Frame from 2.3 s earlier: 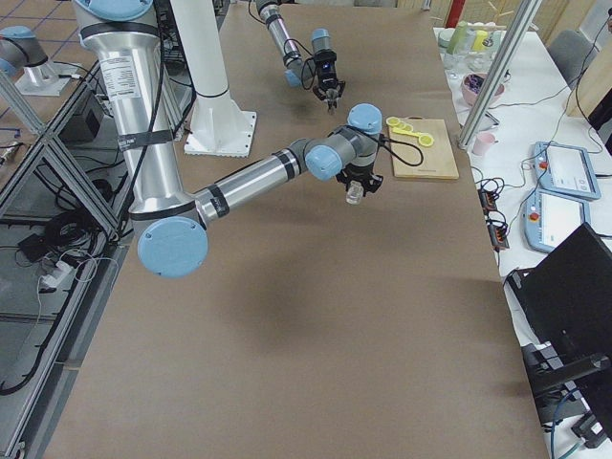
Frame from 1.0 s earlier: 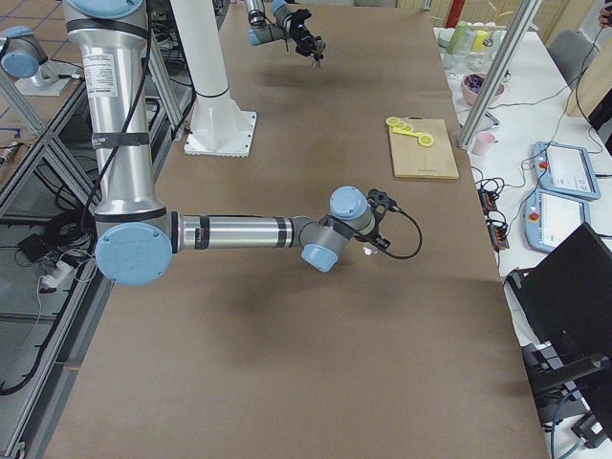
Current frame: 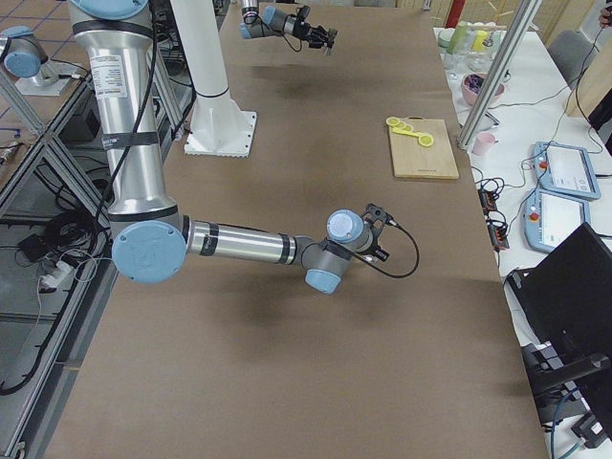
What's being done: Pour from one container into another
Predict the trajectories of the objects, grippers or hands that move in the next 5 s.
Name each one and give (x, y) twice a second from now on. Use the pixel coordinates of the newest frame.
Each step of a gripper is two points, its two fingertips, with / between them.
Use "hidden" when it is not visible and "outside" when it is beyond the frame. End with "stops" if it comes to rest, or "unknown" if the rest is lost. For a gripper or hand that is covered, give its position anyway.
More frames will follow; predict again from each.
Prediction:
small clear glass cup: (367, 252) (364, 259) (360, 265) (356, 271) (351, 276) (347, 280) stops
steel jigger: (330, 42) (331, 46) (331, 49) (333, 51) (334, 51) (335, 52) (335, 54) stops
robot's left gripper: (335, 45)/(333, 48) (336, 50)/(335, 53) (336, 53)/(336, 55) (337, 53)/(337, 56) (339, 52)/(339, 55) (340, 55)/(340, 57) stops
robot's right gripper: (369, 247)/(382, 256) (369, 251)/(382, 260) (360, 257)/(373, 267) (353, 264)/(365, 274) (347, 267)/(359, 277) (344, 270)/(356, 280) (345, 271)/(357, 281) (345, 271)/(357, 281) (345, 272)/(357, 283) (340, 270)/(359, 286) (339, 268)/(360, 286)

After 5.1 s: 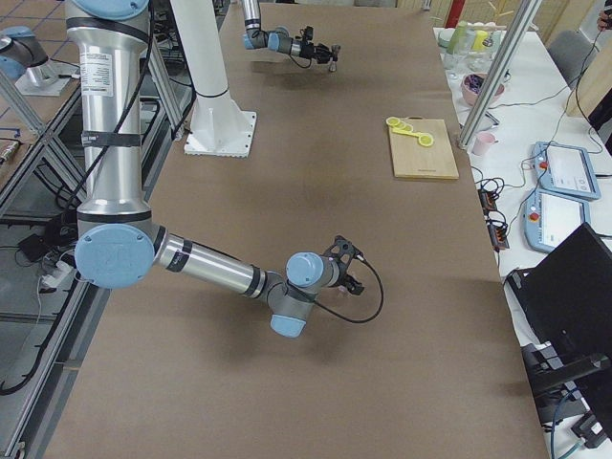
robot's left gripper: (339, 58)/(339, 61) (338, 57)/(338, 62) (336, 54)/(336, 64) (336, 50)/(336, 60) (335, 37)/(334, 47) (339, 33)/(335, 42) (345, 39)/(338, 48) (353, 47)/(344, 56) (357, 55)/(347, 63) (362, 57)/(352, 66) (373, 43)/(360, 53)
robot's right gripper: (338, 267)/(359, 285) (334, 266)/(354, 285) (329, 271)/(349, 293) (321, 264)/(338, 289) (310, 245)/(319, 272) (301, 241)/(302, 271) (297, 270)/(286, 301) (291, 289)/(279, 320) (284, 298)/(278, 330) (287, 295)/(281, 328) (287, 294)/(281, 326)

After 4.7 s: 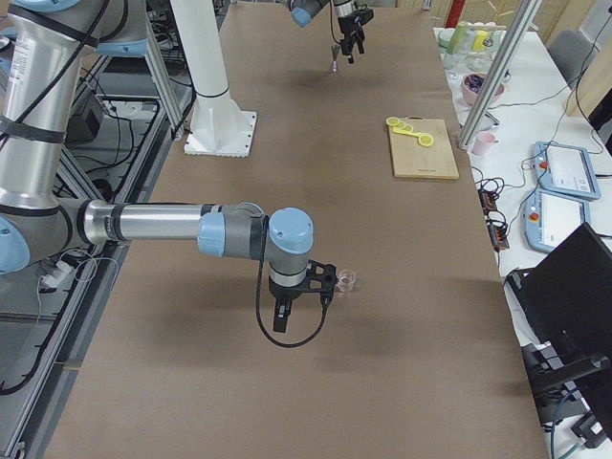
robot's left gripper: (365, 54)/(354, 63) (377, 37)/(364, 47) (380, 22)/(366, 31) outside/(365, 7) outside outside stops

